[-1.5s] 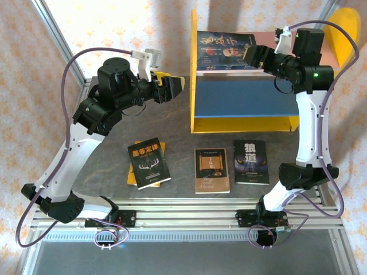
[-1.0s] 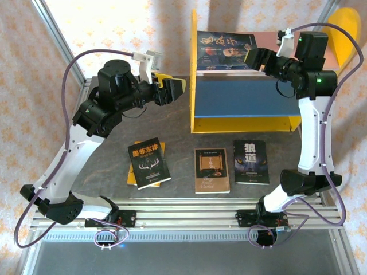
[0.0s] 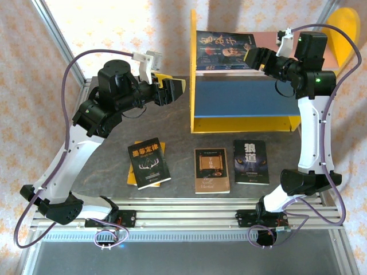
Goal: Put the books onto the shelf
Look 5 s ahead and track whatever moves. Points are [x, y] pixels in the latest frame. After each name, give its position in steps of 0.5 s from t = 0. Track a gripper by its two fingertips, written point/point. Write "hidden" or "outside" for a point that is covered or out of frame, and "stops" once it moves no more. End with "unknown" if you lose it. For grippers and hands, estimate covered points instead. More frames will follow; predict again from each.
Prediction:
robot's left gripper: [172, 78]/[184, 82] [172, 78]/[184, 82] [172, 78]/[184, 82] [172, 78]/[184, 82] [171, 78]/[183, 82] [159, 96]/[172, 98] [165, 144]/[177, 144] [173, 152]/[185, 152] [180, 159]/[190, 159] [182, 162]/[193, 162] [183, 164]/[194, 164]
robot's right gripper: [245, 57]/[258, 62] [245, 55]/[258, 60] [245, 55]/[258, 60] [245, 55]/[258, 59] [252, 54]/[265, 59] [258, 90]/[274, 95] [225, 155]/[238, 158] [221, 164]/[235, 167] [221, 166]/[234, 169] [216, 167]/[229, 170] [217, 167]/[228, 170]

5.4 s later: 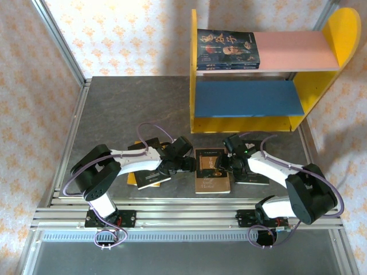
brown scroll book: [212, 171] [205, 166] [196, 160] [191, 158] [191, 156] [188, 135] [184, 109] [183, 59] [197, 11] [207, 2] [209, 1]
robot's left gripper: [184, 167]/[194, 167] [184, 168]/[194, 167] [183, 168]/[193, 168] [182, 166]/[191, 165] [183, 165]/[188, 165] [184, 160]/[186, 160] [177, 142]/[179, 143] [175, 82]/[178, 84] [189, 24]/[192, 25] [207, 13]/[211, 14] [211, 11]/[214, 11]
robot's right gripper: [217, 167]/[226, 171] [213, 163]/[218, 166] [204, 159]/[209, 161] [197, 156]/[202, 158] [192, 154]/[202, 158] [197, 156]/[211, 160] [212, 135]/[227, 139] [230, 84]/[245, 88] [232, 50]/[244, 55] [229, 30]/[234, 38] [229, 20]/[228, 28]

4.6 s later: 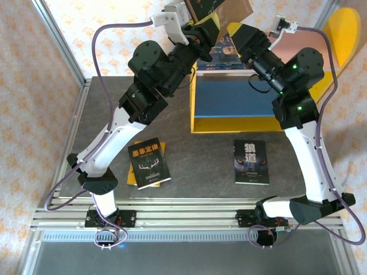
brown scroll book: [209, 2] [209, 1] [208, 0] [204, 1] [199, 1] [194, 5] [188, 14] [182, 23] [177, 23] [171, 16] [173, 13]
robot's left gripper: [209, 13]/[212, 13] [211, 10]/[214, 9] [207, 6]/[209, 5] [207, 4]/[209, 3] [206, 8]/[211, 5] [186, 29]/[194, 25] [159, 27]/[169, 26] [164, 43]/[170, 44] [167, 44]/[168, 44] [158, 31]/[159, 31] [161, 28]/[161, 28]
robot's right gripper: [229, 27]/[232, 36] [229, 18]/[228, 25] [228, 17]/[227, 20] [227, 12]/[226, 14] [225, 12]/[225, 13] [219, 25]/[219, 25] [222, 35]/[222, 35] [218, 47]/[218, 47] [216, 51]/[217, 51] [212, 50]/[216, 50] [204, 50]/[208, 52]

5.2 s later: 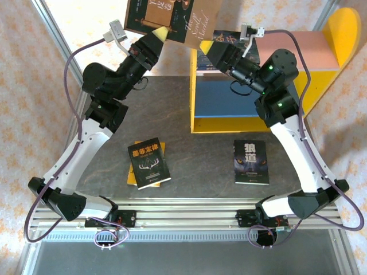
brown scroll book: [174, 13] [185, 15] [195, 18] [211, 19] [242, 19] [249, 29] [241, 41] [239, 44] [239, 48] [239, 50] [236, 49]
robot's left gripper: [162, 28]/[162, 28] [168, 31]/[168, 30] [175, 34]/[175, 34] [176, 45]/[179, 44] [160, 47]/[165, 47] [163, 49]/[170, 49] [166, 50]/[174, 49] stops
robot's right gripper: [201, 45]/[205, 48] [204, 25]/[208, 28] [210, 26]/[211, 27] [228, 26]/[229, 27] [261, 27]/[262, 28] [264, 34]/[265, 36] [257, 46]/[258, 47] [256, 47]/[257, 49] [256, 46]/[260, 53] [259, 43]/[265, 51] [255, 40]/[261, 49]

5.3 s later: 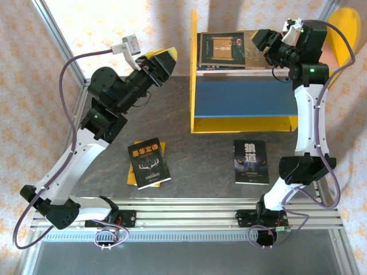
robot's left gripper: [166, 49]/[174, 49] [168, 52]/[177, 51] [190, 70]/[200, 70] [195, 71]/[205, 71] [200, 71]/[209, 70] [201, 68]/[211, 68] [203, 66]/[213, 65] [204, 65]/[214, 65] [206, 64]/[216, 64] [205, 63]/[215, 64] [208, 70]/[218, 71]
robot's right gripper: [251, 38]/[257, 46] [251, 37]/[261, 48] [258, 43]/[271, 53] [258, 49]/[269, 57] [256, 50]/[266, 56] [254, 47]/[263, 54] [254, 43]/[262, 50] [252, 41]/[261, 48] stops

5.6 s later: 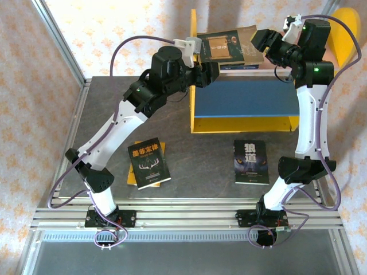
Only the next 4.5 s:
robot's left gripper: [206, 64]/[217, 65] [205, 63]/[217, 64] [204, 61]/[216, 62] [204, 60]/[216, 61] [204, 60]/[216, 61] [204, 60]/[215, 61] [203, 60]/[215, 61] [175, 56]/[188, 57] [166, 75]/[180, 77] [163, 74]/[177, 76]

